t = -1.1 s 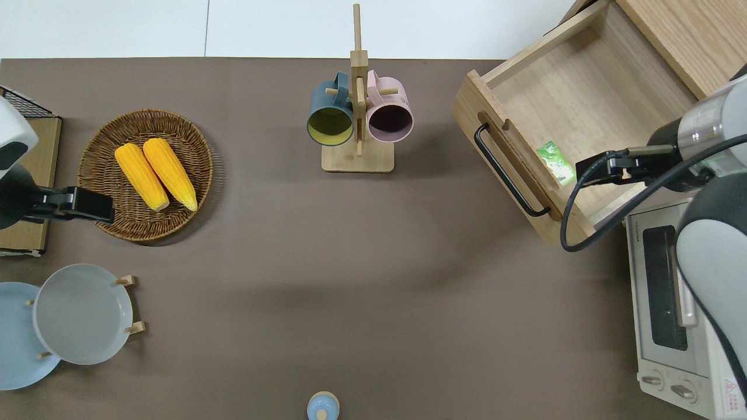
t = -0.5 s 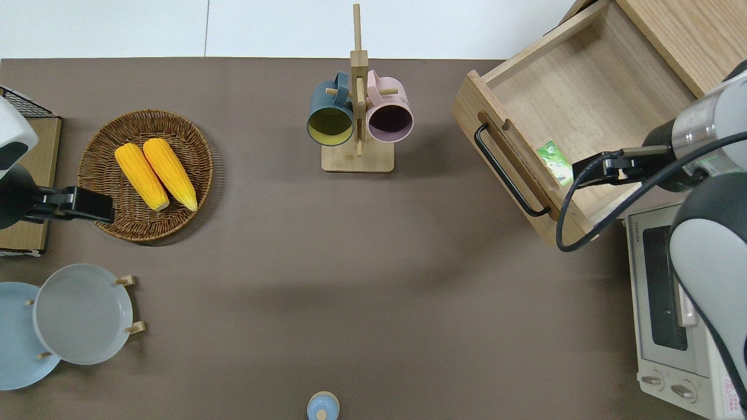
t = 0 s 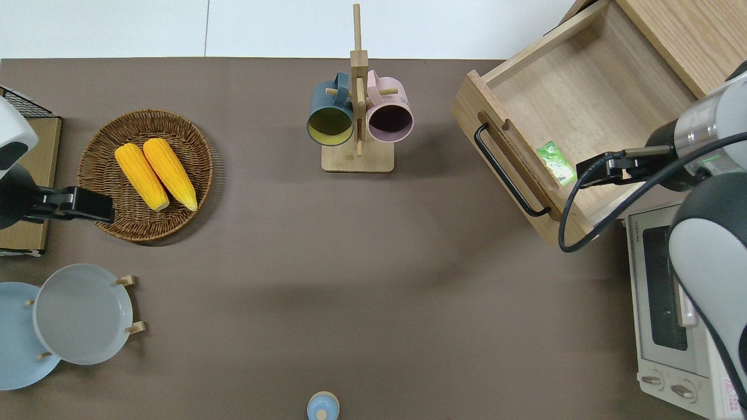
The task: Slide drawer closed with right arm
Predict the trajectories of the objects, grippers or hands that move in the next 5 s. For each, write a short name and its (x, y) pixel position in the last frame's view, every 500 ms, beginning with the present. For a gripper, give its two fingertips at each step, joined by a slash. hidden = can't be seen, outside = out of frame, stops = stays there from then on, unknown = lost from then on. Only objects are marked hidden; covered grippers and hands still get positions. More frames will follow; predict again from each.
wooden drawer with black handle: (580, 121) (580, 121) (580, 121) (580, 121) (580, 121) (580, 121) (580, 121) (585, 119) (598, 110) (612, 102) (630, 91)
right gripper: (577, 167)/(579, 181) (581, 168)/(583, 182) (585, 170)/(587, 183) (580, 173)/(582, 186) (539, 179)/(542, 192) (510, 178)/(516, 191) (506, 171)/(513, 183) (514, 164)/(521, 175) (530, 155)/(536, 166) (545, 145)/(552, 157) (564, 133)/(571, 145)

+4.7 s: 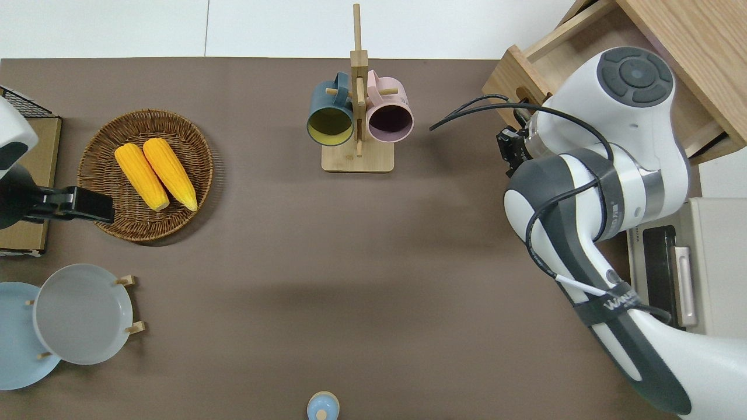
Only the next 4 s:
wooden drawer with black handle: (619, 98) (640, 85) (661, 71) (686, 56) (698, 48) stops
right gripper: (552, 141)/(559, 153) (574, 127)/(581, 138) (596, 112)/(603, 124) (622, 96)/(629, 107) (635, 89)/(642, 100) (625, 93)/(632, 105) (605, 103)/(612, 115) (574, 136)/(580, 148) (564, 154)/(569, 167)

